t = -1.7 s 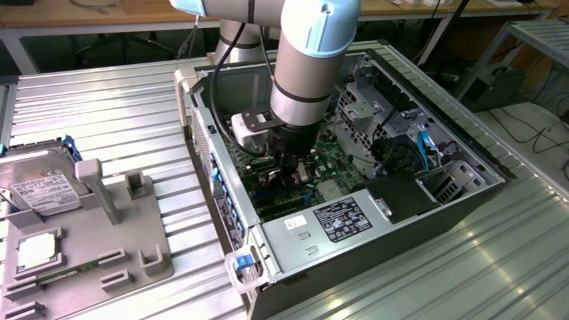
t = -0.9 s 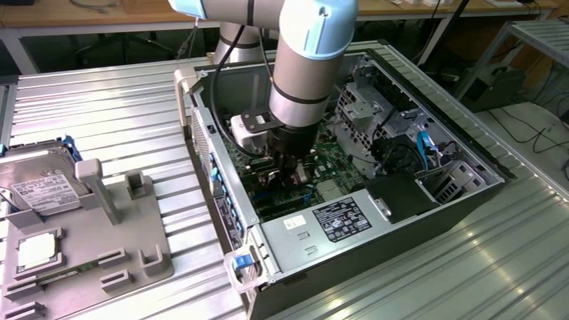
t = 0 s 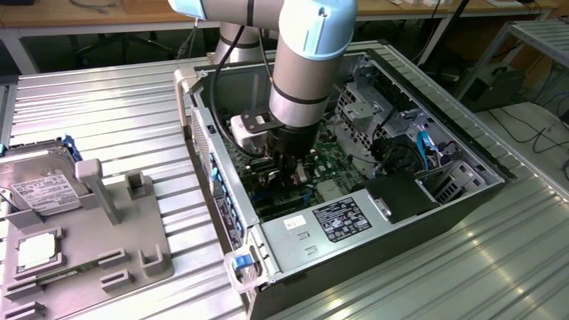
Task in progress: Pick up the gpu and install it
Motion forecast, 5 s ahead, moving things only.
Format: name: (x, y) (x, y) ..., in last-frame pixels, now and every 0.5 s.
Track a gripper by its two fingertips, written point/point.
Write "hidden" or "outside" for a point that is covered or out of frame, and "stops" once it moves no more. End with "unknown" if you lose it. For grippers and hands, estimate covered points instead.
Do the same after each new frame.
gripper: (277, 180)/(281, 188) (276, 179)/(280, 187) (277, 175)/(282, 186) (278, 169)/(284, 181) (280, 163)/(286, 174) (281, 162)/(286, 173) (283, 167)/(284, 169) (283, 167)/(284, 168) (283, 168)/(283, 168) (272, 170)/(273, 170) (262, 173)/(262, 173)

